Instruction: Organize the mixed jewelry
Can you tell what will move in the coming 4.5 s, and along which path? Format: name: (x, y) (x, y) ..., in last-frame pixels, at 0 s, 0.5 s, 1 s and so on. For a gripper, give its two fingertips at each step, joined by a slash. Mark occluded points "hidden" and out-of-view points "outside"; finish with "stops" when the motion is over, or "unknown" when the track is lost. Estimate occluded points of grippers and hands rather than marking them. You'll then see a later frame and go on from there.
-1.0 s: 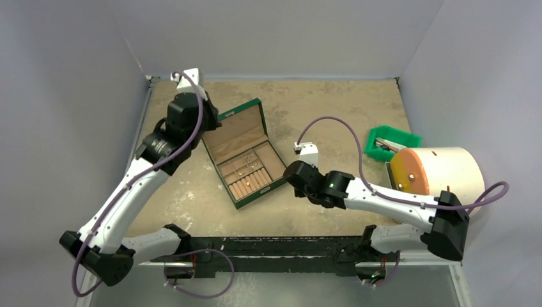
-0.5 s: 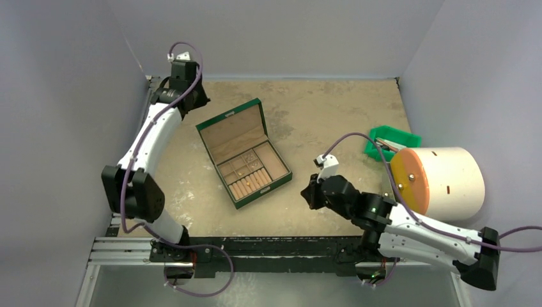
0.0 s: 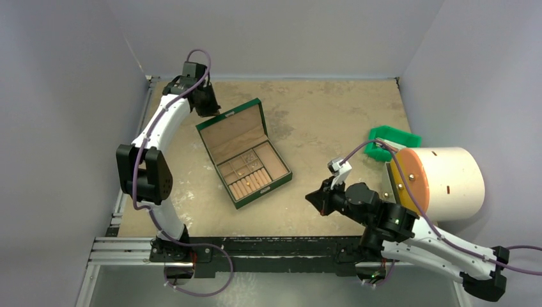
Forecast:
green jewelry box: (244, 153) (251, 167) stops
robot's left gripper: (219, 113)/(219, 113) (243, 134)/(244, 134) (242, 153)/(244, 153) (238, 155)/(245, 156) (233, 156)/(243, 158) (224, 160)/(238, 162) (221, 162)/(236, 163) (211, 161)/(229, 159) (187, 139)/(209, 135) unknown
robot's right gripper: (306, 196)/(306, 196) (306, 198)/(306, 198) (299, 192)/(299, 192) (278, 178)/(278, 178) (264, 177)/(264, 177) (264, 180)/(264, 180) (263, 180)/(263, 180) (280, 169)/(296, 166) (315, 165)/(342, 163) unknown

